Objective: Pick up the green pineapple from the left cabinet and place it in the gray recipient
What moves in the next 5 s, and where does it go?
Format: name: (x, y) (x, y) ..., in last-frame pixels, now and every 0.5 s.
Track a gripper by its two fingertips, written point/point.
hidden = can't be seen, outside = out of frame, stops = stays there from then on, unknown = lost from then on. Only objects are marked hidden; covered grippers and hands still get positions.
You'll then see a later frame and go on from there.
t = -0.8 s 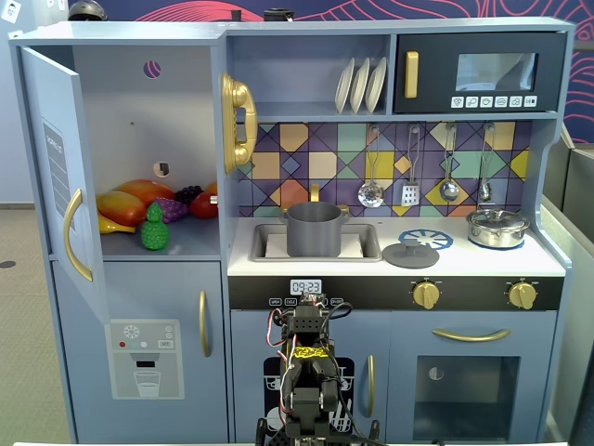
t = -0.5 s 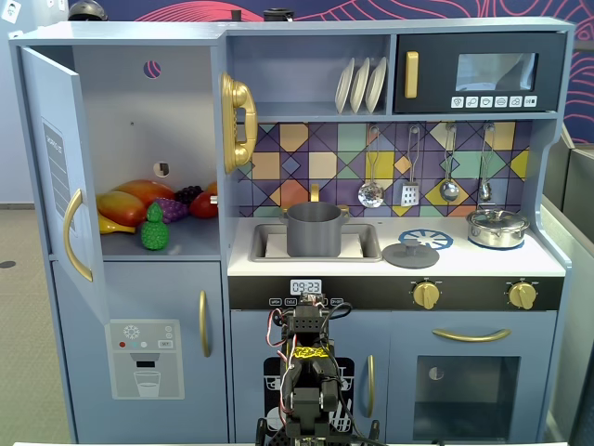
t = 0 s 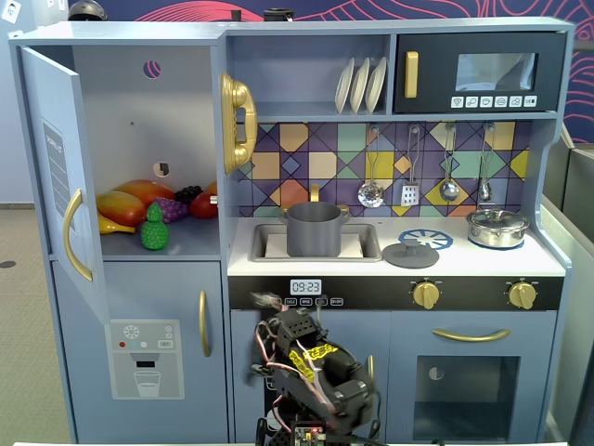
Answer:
green toy pineapple: (154, 229) (154, 229) (154, 229) (154, 229) (153, 229) (164, 216) (223, 193) (276, 188) hidden hidden (320, 222)
black robot gripper: (257, 326)/(267, 322) (168, 279)/(193, 270) (156, 264)/(186, 257) (145, 250)/(178, 244) (135, 238)/(169, 233) (148, 223)/(174, 216) (207, 203)/(232, 195) (267, 197)/(293, 193) (281, 192)/(311, 190) (289, 204)/(320, 204) (292, 262)/(317, 262)

